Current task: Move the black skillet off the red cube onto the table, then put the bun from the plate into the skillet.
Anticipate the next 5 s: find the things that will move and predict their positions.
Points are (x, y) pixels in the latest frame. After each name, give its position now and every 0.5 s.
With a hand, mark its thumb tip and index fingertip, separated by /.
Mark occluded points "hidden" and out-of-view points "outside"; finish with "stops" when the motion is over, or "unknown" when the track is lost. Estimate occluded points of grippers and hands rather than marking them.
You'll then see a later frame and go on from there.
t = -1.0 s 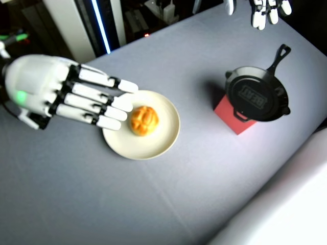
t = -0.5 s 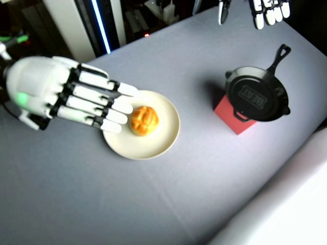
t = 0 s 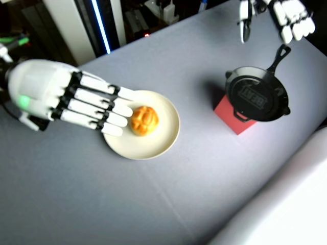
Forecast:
black skillet: (258, 92) (258, 92) (257, 91) (256, 81) (236, 57) (201, 45) (194, 52) (194, 61) (194, 68) stops
left robot hand: (109, 86)/(137, 96) (109, 84)/(138, 98) (110, 84)/(139, 99) (110, 85)/(139, 101) (111, 86)/(139, 103) (111, 85)/(139, 103) (111, 87)/(140, 103) (109, 90)/(140, 105) (114, 96)/(146, 108) (135, 110)/(165, 116) (142, 106)/(166, 111)
right robot hand: (244, 42)/(287, 42) (251, 59)/(296, 68) (257, 66)/(290, 83) (264, 56)/(280, 69) (250, 38)/(264, 51) (227, 27)/(233, 43) (218, 32)/(225, 50) (210, 39)/(226, 58) (205, 42)/(228, 59) (208, 31)/(237, 38) (211, 30)/(239, 36)

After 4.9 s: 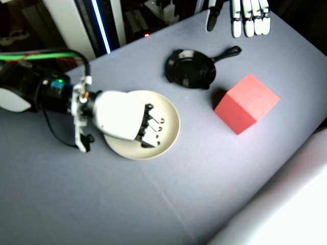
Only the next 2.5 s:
golden bun: hidden (177, 78) (189, 64) (193, 65) (193, 63) (194, 62)
cream plate: (141, 125) (141, 125) (141, 125) (141, 124) (143, 121) (144, 118)
left robot hand: (136, 115)/(159, 121) (169, 73)/(194, 71) (181, 59)/(206, 58) (183, 58)/(211, 56) (169, 49)/(208, 50) (156, 41)/(205, 44)
right robot hand: (209, 31)/(237, 37) (221, 29)/(250, 34) (236, 16)/(276, 22) (246, 8)/(285, 14) (244, 5)/(284, 11) (242, 3)/(284, 7)

